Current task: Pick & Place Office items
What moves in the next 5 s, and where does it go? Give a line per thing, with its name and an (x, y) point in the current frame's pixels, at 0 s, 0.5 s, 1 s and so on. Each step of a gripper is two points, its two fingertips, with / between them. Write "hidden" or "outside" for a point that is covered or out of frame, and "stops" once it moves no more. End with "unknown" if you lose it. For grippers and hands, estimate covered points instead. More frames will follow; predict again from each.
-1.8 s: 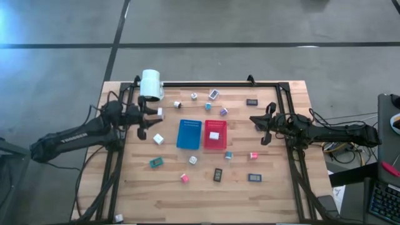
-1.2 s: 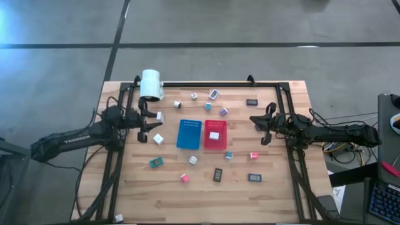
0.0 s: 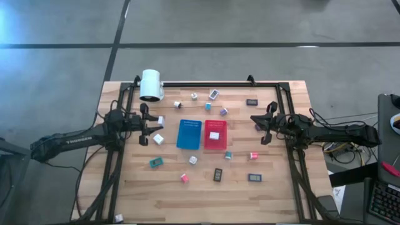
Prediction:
white digital thermometer: (161, 121) (161, 121) (161, 120) (161, 119) (169, 114) (182, 111) (193, 126) (190, 128) stops
robot's left gripper: (163, 120)/(163, 127) (163, 120)/(163, 127) (163, 120)/(163, 126) (163, 119)/(163, 125) (166, 113)/(166, 119) (182, 113)/(182, 118) (191, 126)/(190, 131) (189, 129)/(188, 134) (188, 128)/(187, 133) (188, 128)/(187, 134) (190, 124)/(189, 131)

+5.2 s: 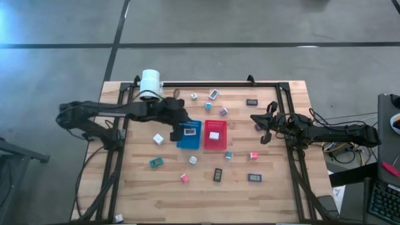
robot's left gripper: (192, 120)/(192, 126) (179, 120)/(179, 120) (167, 118)/(167, 118) (163, 114)/(163, 114) (164, 120)/(164, 120) stops
robot's right gripper: (250, 116)/(250, 116) (250, 116)/(250, 116) (250, 116)/(250, 116) (250, 117)/(250, 117) (250, 117)/(250, 117) (250, 116)/(250, 116) (248, 116)/(248, 116) (244, 127)/(245, 125) (249, 150)/(249, 142) (251, 161)/(250, 149) (252, 161)/(252, 150)

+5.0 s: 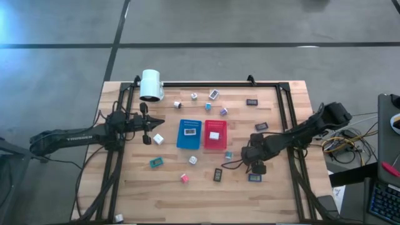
pink and white stamp: hidden hidden hidden (244, 142) (248, 134) (251, 126) (257, 122) stops
robot's right gripper: (252, 161)/(252, 150) (253, 159)/(252, 154) (245, 157)/(244, 153) (245, 139)/(245, 134) (248, 131)/(248, 125) (247, 129)/(248, 124) (254, 126)/(255, 120) stops

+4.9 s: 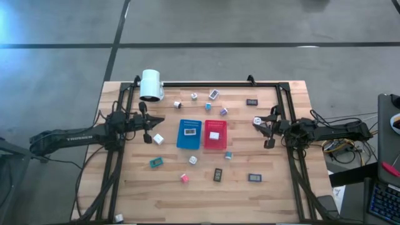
pink and white stamp: (258, 121) (258, 121) (258, 117) (236, 123) (220, 127) hidden hidden (214, 134) stops
robot's right gripper: (253, 124)/(254, 119) (253, 124)/(254, 119) (253, 121)/(255, 116) (234, 125)/(235, 120) (216, 129)/(217, 124) (213, 133)/(213, 129) (213, 136)/(213, 131) (213, 137)/(213, 131) (212, 134)/(213, 128) (224, 128)/(224, 125) (249, 122)/(249, 122)

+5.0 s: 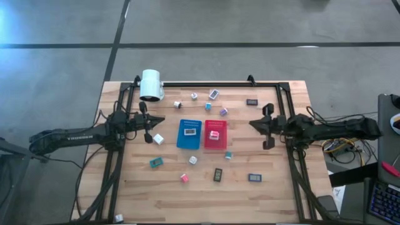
robot's left gripper: (165, 119)/(165, 119) (165, 119)/(165, 119) (165, 119)/(165, 119) (165, 119)/(165, 119) (165, 119)/(165, 119) (165, 116)/(165, 116) (165, 109)/(165, 109) (170, 138)/(170, 138) (161, 148)/(161, 152) (158, 153)/(159, 163) (157, 158)/(158, 168)
robot's right gripper: (249, 122)/(249, 122) (258, 121)/(258, 121) (261, 121)/(261, 121) (260, 120)/(260, 120) (260, 119)/(260, 119) stops

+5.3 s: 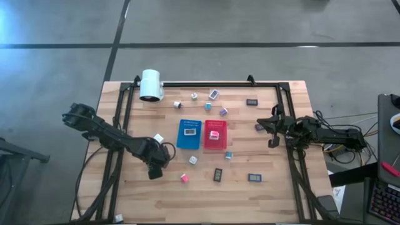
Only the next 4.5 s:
teal digital thermometer: hidden hidden (164, 161) (163, 146) (160, 133) (155, 128) (153, 126) stops
robot's left gripper: (156, 158)/(158, 167) (156, 160)/(157, 164) (163, 166)/(163, 167) (169, 150)/(168, 152) (164, 124)/(164, 127) (159, 126)/(160, 128) stops

